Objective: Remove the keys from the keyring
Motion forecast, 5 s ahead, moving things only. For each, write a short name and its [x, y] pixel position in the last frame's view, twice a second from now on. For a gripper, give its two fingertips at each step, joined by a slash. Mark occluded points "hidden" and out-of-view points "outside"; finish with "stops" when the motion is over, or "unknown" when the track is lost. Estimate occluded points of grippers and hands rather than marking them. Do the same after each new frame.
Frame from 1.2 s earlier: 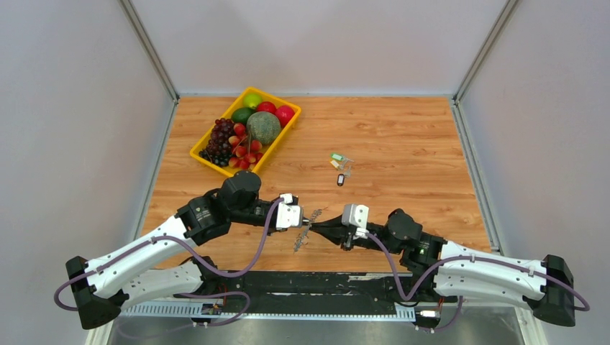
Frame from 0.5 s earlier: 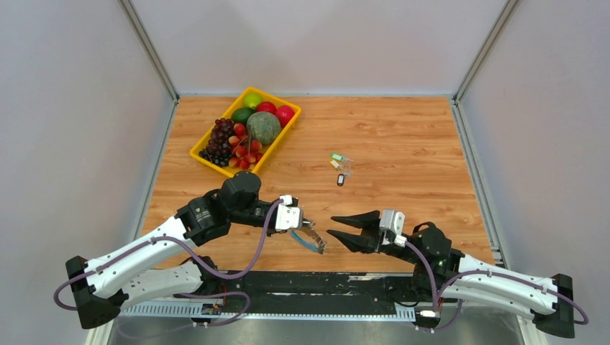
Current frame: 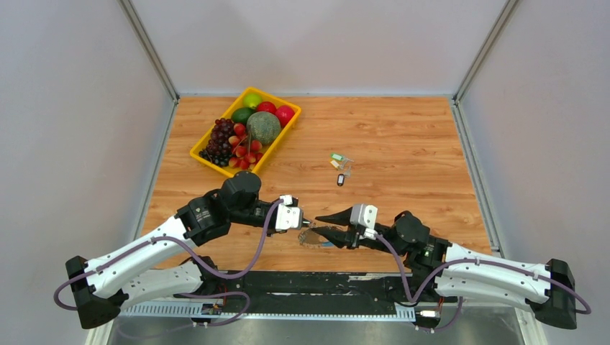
large metal keyring with blue handle: [317, 238] [312, 241] [312, 242] [310, 244] [307, 246] [311, 245] [319, 245] [340, 210] [353, 202] [380, 182] [371, 189]
robot's left gripper: [309, 225]/[309, 225] [309, 225]/[309, 225] [308, 226]/[308, 226] [308, 226]/[308, 226] [307, 226]/[307, 226] [309, 224]/[309, 224] [312, 222]/[312, 222] [306, 213]/[306, 213] [296, 199]/[296, 199] [317, 190]/[317, 190] [331, 182]/[337, 185]
robot's right gripper: [312, 228]/[315, 218] [309, 232]/[312, 220] [307, 230]/[309, 221] [310, 233]/[311, 226] [308, 232]/[308, 228] [318, 226]/[318, 226] [319, 213]/[319, 213] [343, 197]/[343, 197] [361, 193]/[361, 193] [385, 165]/[385, 165] [371, 160]/[397, 158]

